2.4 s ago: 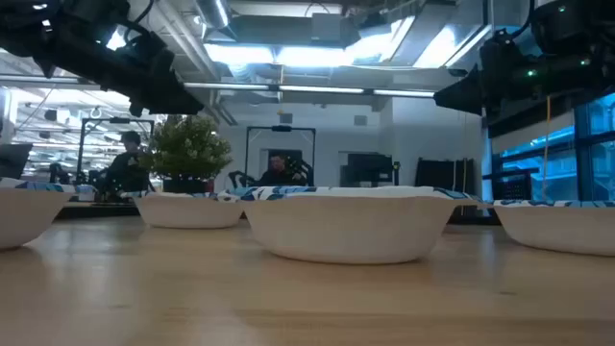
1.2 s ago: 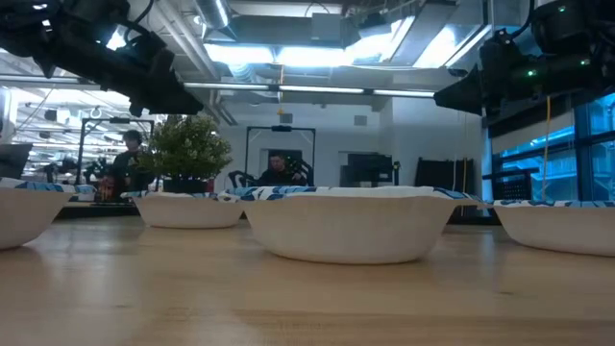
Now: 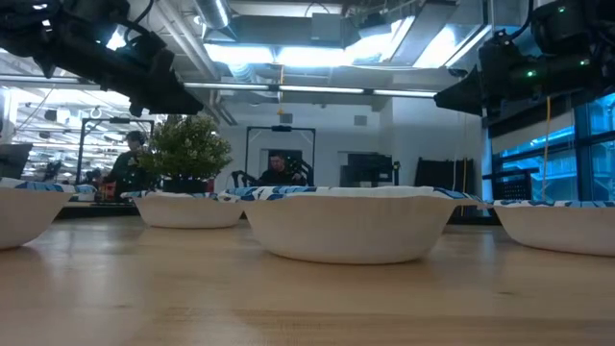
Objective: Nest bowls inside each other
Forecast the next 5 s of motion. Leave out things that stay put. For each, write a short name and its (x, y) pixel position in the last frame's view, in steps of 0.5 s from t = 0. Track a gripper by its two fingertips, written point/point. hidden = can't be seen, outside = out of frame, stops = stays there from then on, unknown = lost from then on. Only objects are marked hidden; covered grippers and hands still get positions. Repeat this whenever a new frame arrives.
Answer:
blue-patterned paper bowl: (352, 224) (352, 224) (352, 224) (352, 224) (352, 224) (352, 224) (352, 224) (351, 224) (350, 224) (336, 224) (323, 224)
blue-patterned paper bowl: (581, 226) (581, 226) (581, 226) (581, 226) (581, 226) (581, 226) (581, 226) (569, 225) (548, 224) (498, 180) (449, 137)
robot's right gripper: (433, 99)/(435, 104) (439, 114)/(440, 118) (479, 86)/(479, 91) (498, 101)/(502, 120) (513, 164)/(518, 185) (536, 190)/(535, 202) (542, 215)/(541, 223) (534, 220)/(534, 223) (518, 215)/(518, 216) (467, 154)/(467, 157) (438, 113)/(438, 116)

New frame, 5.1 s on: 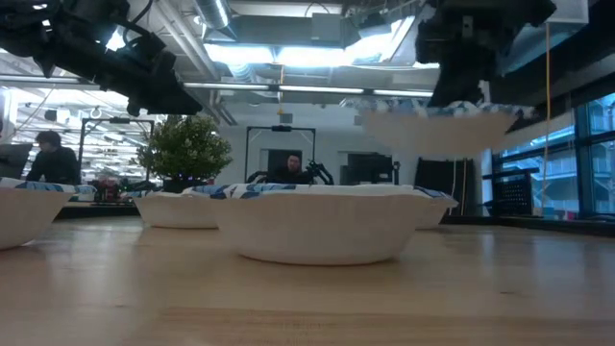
blue-patterned paper bowl: (439, 128) (369, 135) (331, 155) (321, 184) (317, 200) stops
robot's left gripper: (196, 112)/(201, 109) (196, 112)/(201, 109) (195, 115)/(200, 112) (192, 122)/(197, 119) (191, 124)/(196, 122) (191, 124)/(195, 122) (186, 128)/(191, 126) stops
robot's right gripper: (429, 114)/(429, 118) (366, 122)/(366, 127) (319, 137)/(319, 141) (317, 140)/(317, 152) (342, 104)/(343, 114) (379, 117)/(379, 123) (400, 143)/(401, 149) (411, 142)/(413, 149) (411, 143)/(414, 150) stops

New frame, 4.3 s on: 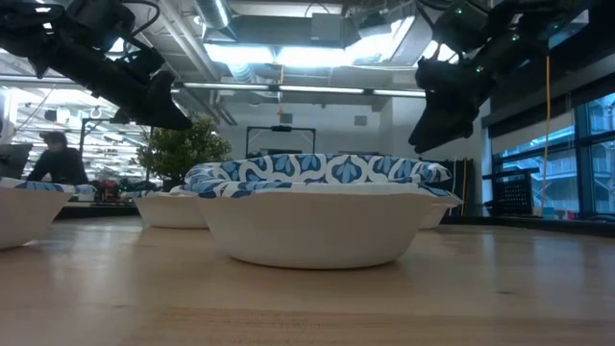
blue-patterned paper bowl: (402, 211) (402, 211) (402, 211) (402, 211) (402, 211) (404, 211) (408, 211) (408, 208) (388, 178) (361, 118) (343, 90)
robot's right gripper: (410, 144)/(415, 152) (411, 146)/(418, 154) (409, 144)/(416, 153) (415, 164)/(419, 169) (408, 199)/(412, 199) (410, 208)/(414, 208) (411, 208)/(413, 208) (411, 207)/(412, 207) (384, 154)/(384, 155) (362, 77)/(362, 81) (362, 9)/(361, 17)

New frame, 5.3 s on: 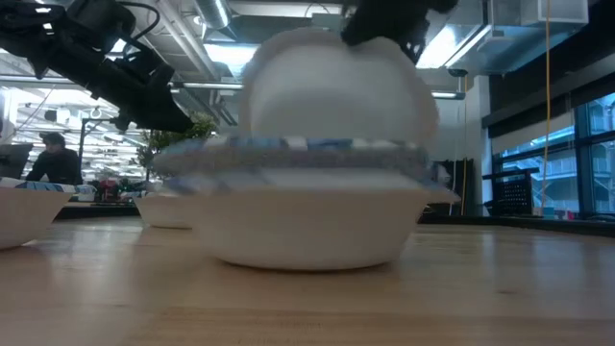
blue-patterned paper bowl: (307, 221) (197, 229) (197, 229) (217, 228) (237, 228) (257, 228) (257, 228) (257, 228) (265, 217) (303, 180) (318, 210)
blue-patterned paper bowl: (302, 190) (192, 201) (192, 201) (212, 203) (231, 205) (251, 208) (251, 208) (251, 208) (261, 198) (303, 166) (318, 200)
blue-patterned paper bowl: (337, 115) (297, 69) (264, 43) (260, 89) (255, 134) (251, 180) (251, 180) (251, 180) (261, 173) (305, 154) (319, 190)
robot's left gripper: (187, 130)/(192, 127) (179, 142)/(184, 140) (178, 144)/(182, 143) (169, 155)/(174, 153) stops
robot's right gripper: (347, 44)/(346, 53) outside outside outside outside (249, 4)/(269, 51) (262, 146)/(275, 163) (269, 183)/(280, 192) (286, 216)/(296, 223) (312, 247)/(320, 250) (328, 232)/(333, 231)

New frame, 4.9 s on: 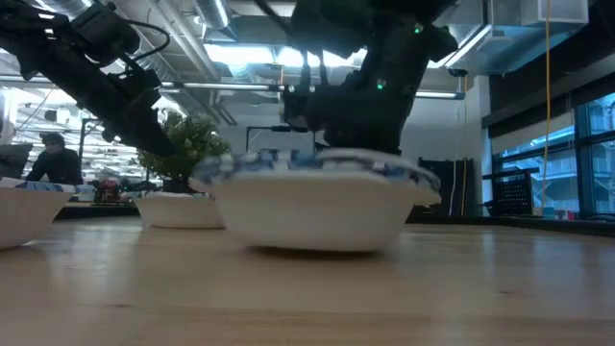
blue-patterned paper bowl: (314, 208) (332, 218) stops
blue-patterned paper bowl: (314, 198) (332, 210) stops
blue-patterned paper bowl: (316, 187) (332, 201) stops
robot's left gripper: (170, 155)/(174, 153) (170, 155)/(174, 153) (170, 155)/(174, 153) (171, 154)/(175, 152) (171, 154)/(175, 152) (171, 154)/(175, 152) (177, 147)/(182, 145) (202, 111)/(204, 106) (203, 109)/(204, 104) (202, 111)/(204, 105) (192, 129)/(192, 123)
robot's right gripper: (324, 240)/(330, 239) (329, 217)/(334, 216) (298, 122)/(306, 130) (290, 77)/(296, 89) (276, 71)/(283, 83) (264, 94)/(274, 107) (235, 111)/(245, 124) (292, 81)/(297, 93) (379, 72)/(381, 90) (414, 105)/(418, 122) (414, 107)/(418, 122)

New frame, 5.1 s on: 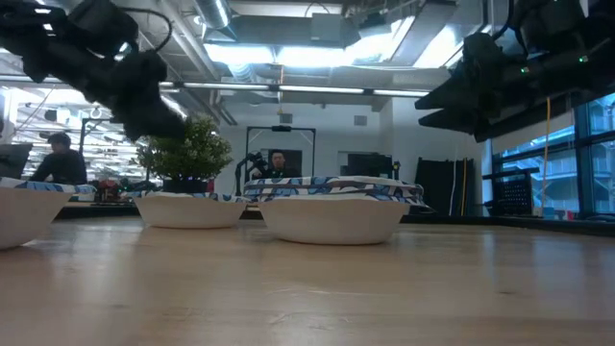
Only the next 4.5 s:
robot's left gripper: (186, 138)/(187, 132) (168, 161)/(173, 155) (161, 181)/(168, 176) (169, 174)/(176, 169) (170, 174)/(177, 166) (168, 176)/(179, 163) (170, 173)/(183, 163) (144, 191)/(159, 183) (134, 209)/(150, 202) (136, 210)/(147, 205)

